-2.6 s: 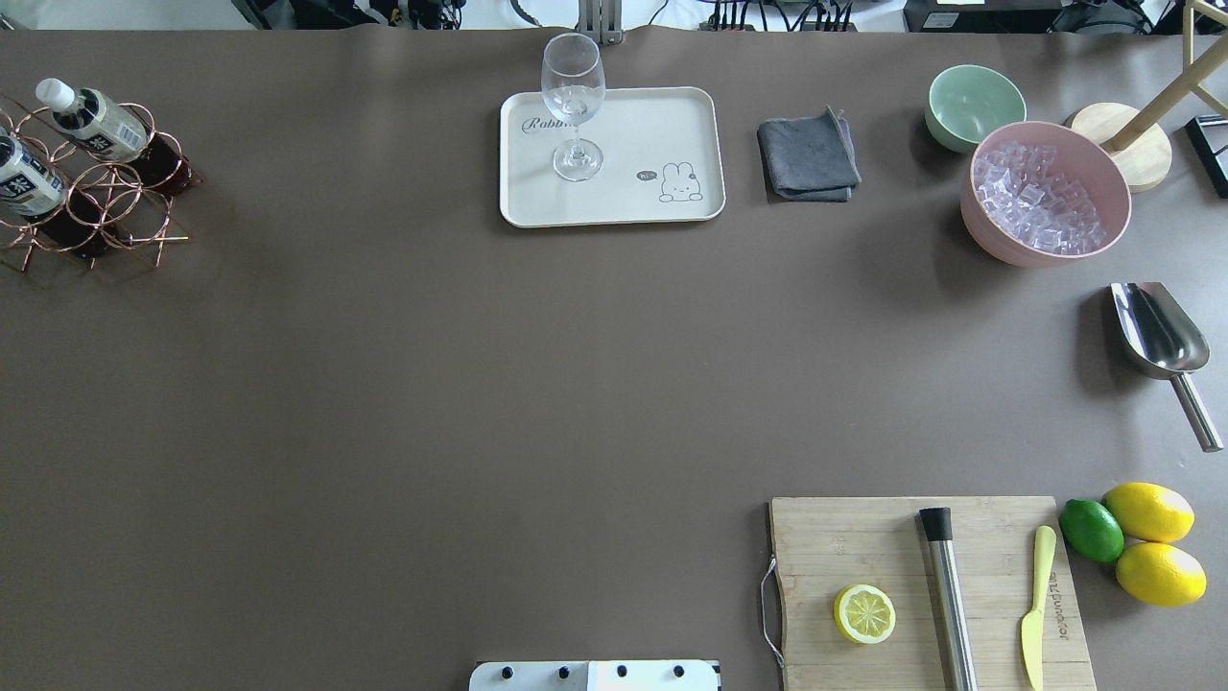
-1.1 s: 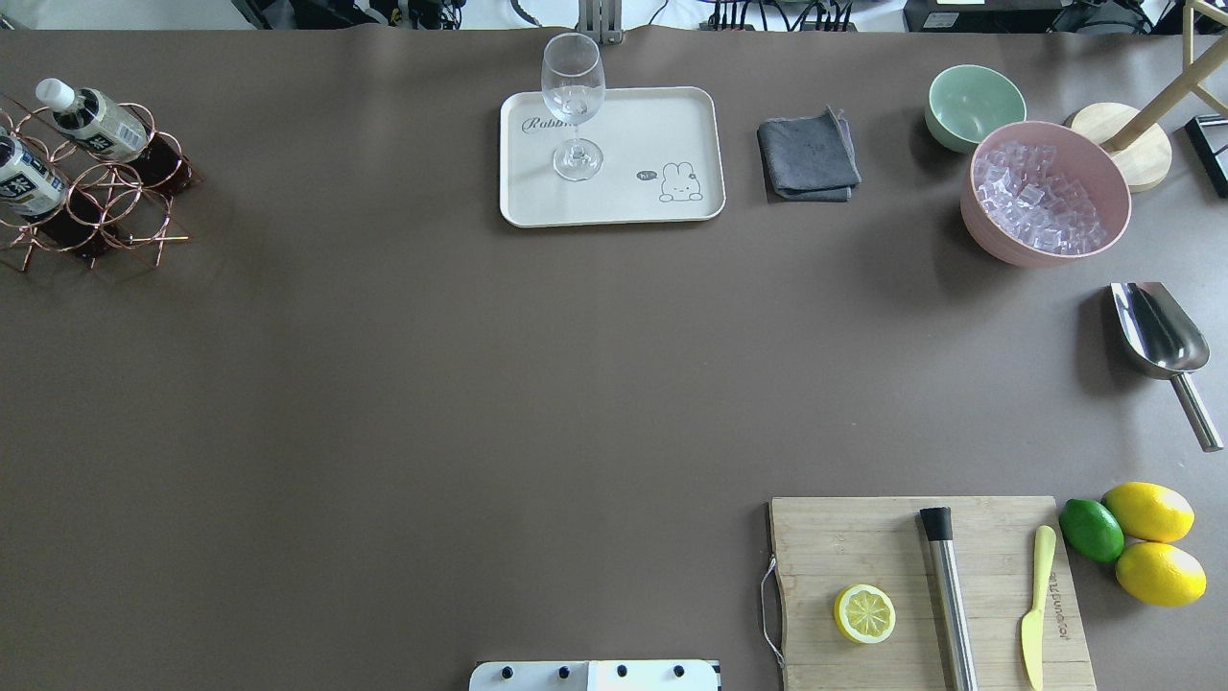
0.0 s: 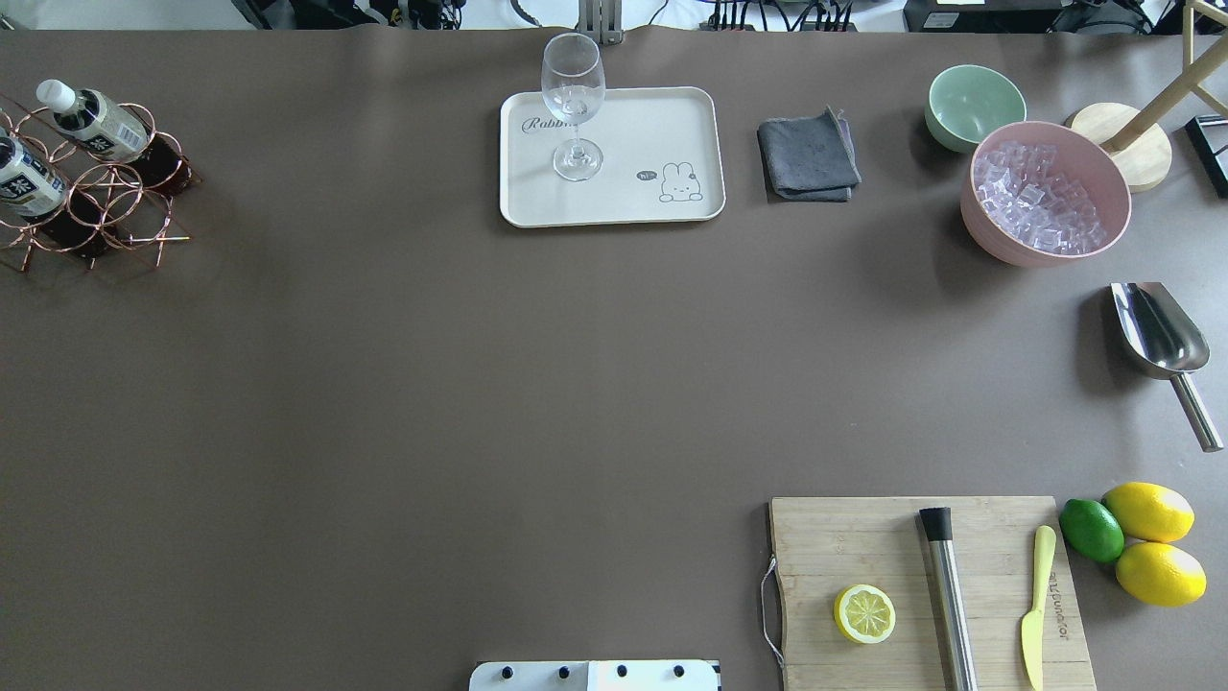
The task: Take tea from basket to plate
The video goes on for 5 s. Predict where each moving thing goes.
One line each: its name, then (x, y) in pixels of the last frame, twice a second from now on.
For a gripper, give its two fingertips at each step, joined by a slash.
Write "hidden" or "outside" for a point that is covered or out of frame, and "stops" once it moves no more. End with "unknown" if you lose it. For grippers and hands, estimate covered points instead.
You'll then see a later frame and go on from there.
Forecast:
copper wire basket: (81, 182) (84, 192) (105, 168) (216, 200) (337, 238) (461, 288) (554, 334) (589, 353) (587, 346) (597, 355) (597, 355)
tea bottle with white cap: (119, 138) (124, 147) (161, 122) (286, 154) (421, 192) (545, 239) (632, 281) (664, 304) (662, 298) (670, 309) (670, 310)
tea bottle with white cap: (40, 192) (40, 201) (73, 179) (197, 215) (331, 258) (460, 310) (553, 357) (588, 379) (587, 373) (597, 388) (597, 388)
tea bottle with white cap: hidden hidden (27, 127) (139, 156) (263, 188) (388, 239) (475, 289) (504, 308) (502, 301) (510, 317) (510, 317)
robot's left gripper: outside outside outside (60, 24)/(56, 47) (238, 84)/(235, 106) (405, 146)/(405, 169) (528, 213)/(529, 237) (561, 238)/(562, 262) (562, 243)/(564, 266) stops
robot's right gripper: outside outside outside outside outside outside (1125, 241)/(1176, 206) (954, 207)/(995, 165) (872, 219)/(910, 172) (758, 251)/(802, 199) (720, 247)/(771, 193)

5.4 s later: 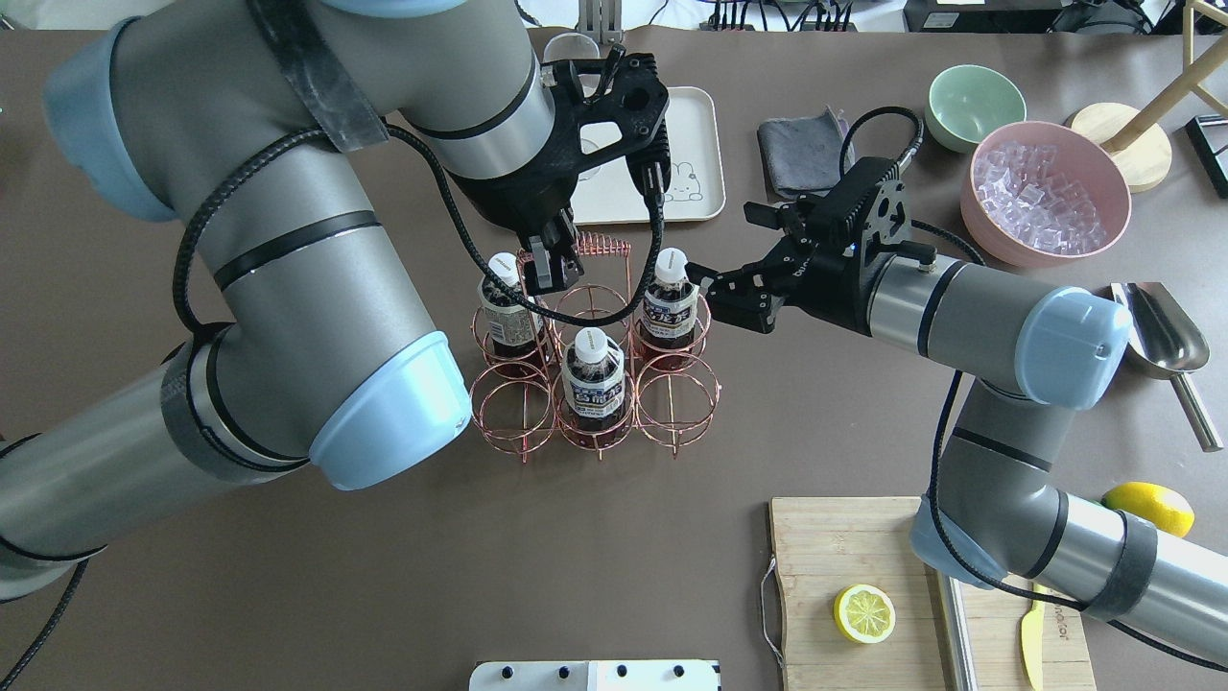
tea bottle with white cap: (670, 309) (670, 309) (670, 307) (670, 304) (677, 268) (690, 207) (745, 159) (830, 123) (787, 69) (724, 47) (687, 92)
robot's right gripper: (688, 264)/(741, 209) (651, 284)/(706, 231) (639, 278)/(687, 231) (644, 265)/(670, 239) (636, 249)/(657, 229) (649, 162)/(674, 143) (726, 37)/(753, 22) (817, 36)/(843, 24) outside outside (685, 15)/(709, 12)

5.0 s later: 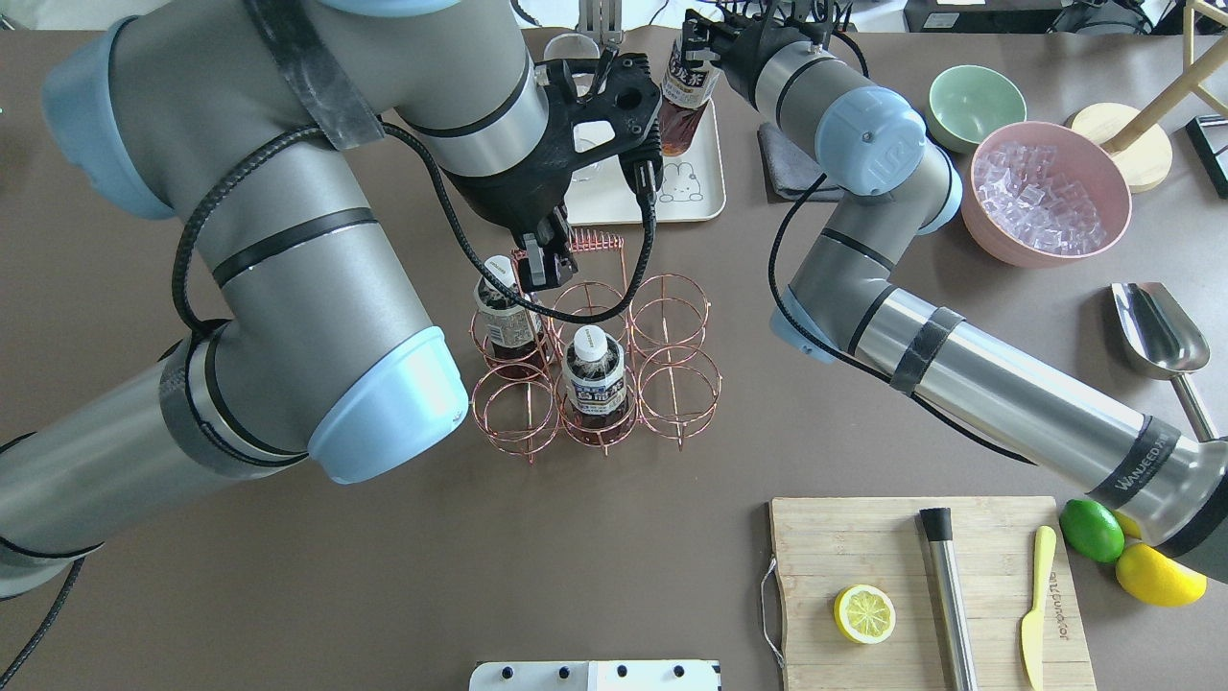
copper wire basket: (595, 353) (595, 353) (595, 353) (595, 353) (594, 351) (573, 322) (552, 293) (513, 260) (392, 213) (225, 177) (114, 177)
tea bottle with white cap: (595, 384) (595, 384) (595, 384) (595, 384) (594, 382) (573, 351) (552, 319) (513, 285) (387, 238) (214, 197) (71, 189)
tea bottle with white cap: (507, 317) (507, 317) (507, 317) (507, 317) (505, 315) (485, 288) (465, 260) (427, 228) (306, 174) (140, 125) (19, 123)
robot's left gripper: (556, 245)/(558, 268) (553, 247)/(554, 270) (553, 247)/(554, 270) (553, 247)/(554, 270) (553, 247)/(555, 270) (553, 243)/(555, 266) (534, 206)/(536, 230) (447, 137)/(449, 162) (268, 57)/(268, 81) (43, 3)/(41, 27) outside
robot's right gripper: (685, 13)/(710, 11) (684, 32)/(708, 28) (680, 38)/(705, 33) (654, 44)/(721, 30) (653, 28)/(724, 13) outside outside (1018, 82)/(1105, 75) (1120, 228)/(1210, 230) outside outside

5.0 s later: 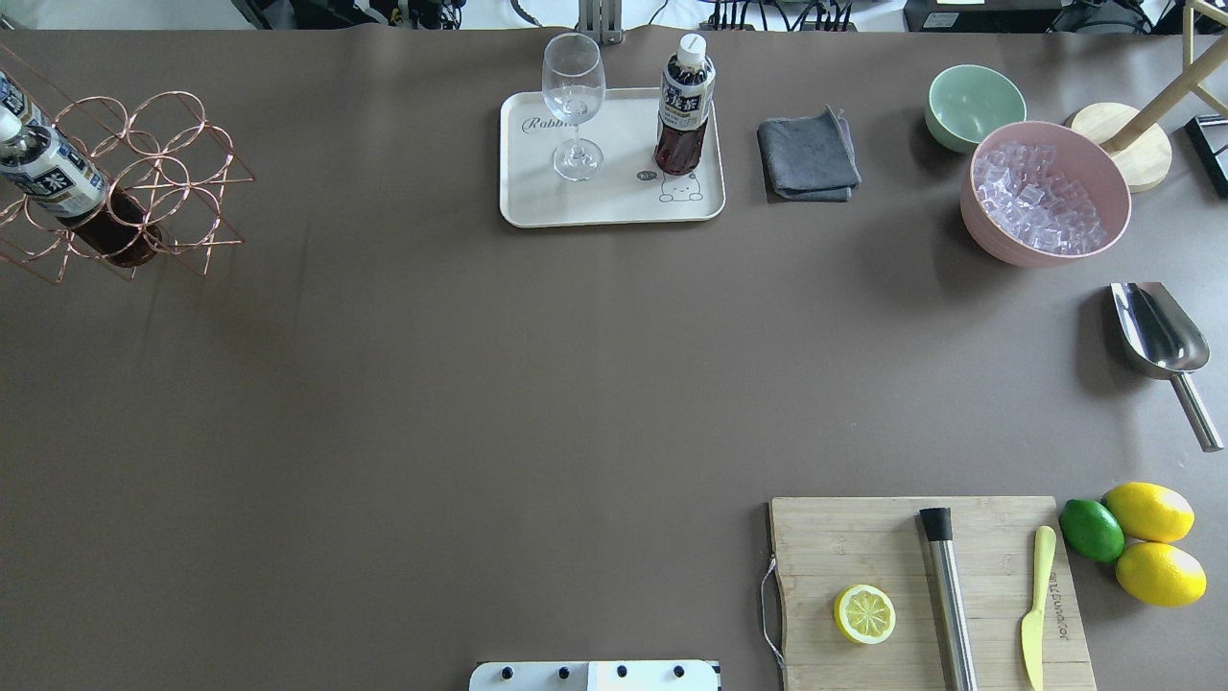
copper wire basket: (115, 177) (71, 204) (66, 202) (62, 206) (67, 196) (64, 205) (62, 208) (62, 212) (63, 215) stops
tea bottle with white cap: (73, 188) (25, 228) (23, 223) (20, 227) (25, 214) (22, 224) (20, 227) (20, 230) (21, 232) (24, 231) (33, 228)

